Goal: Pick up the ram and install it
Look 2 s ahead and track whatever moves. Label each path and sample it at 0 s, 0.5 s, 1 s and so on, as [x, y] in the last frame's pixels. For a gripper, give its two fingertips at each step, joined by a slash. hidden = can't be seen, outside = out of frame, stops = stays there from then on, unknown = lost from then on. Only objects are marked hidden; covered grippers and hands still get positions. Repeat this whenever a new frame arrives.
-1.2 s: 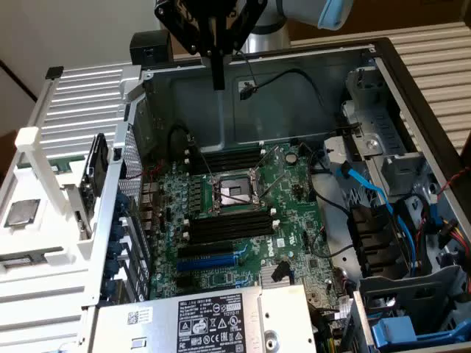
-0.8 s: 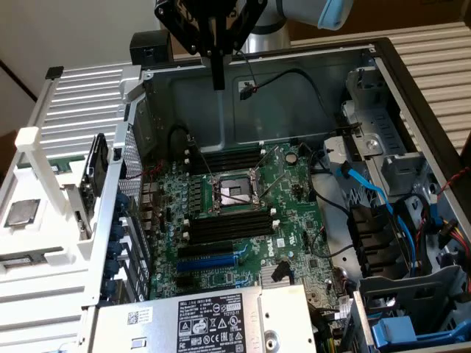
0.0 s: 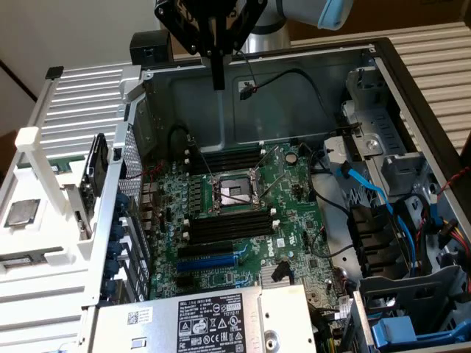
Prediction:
black robot gripper: [216, 90]/[222, 89] [213, 91]/[219, 90] [200, 96]/[206, 95] [183, 101]/[189, 101] [166, 107]/[171, 106]

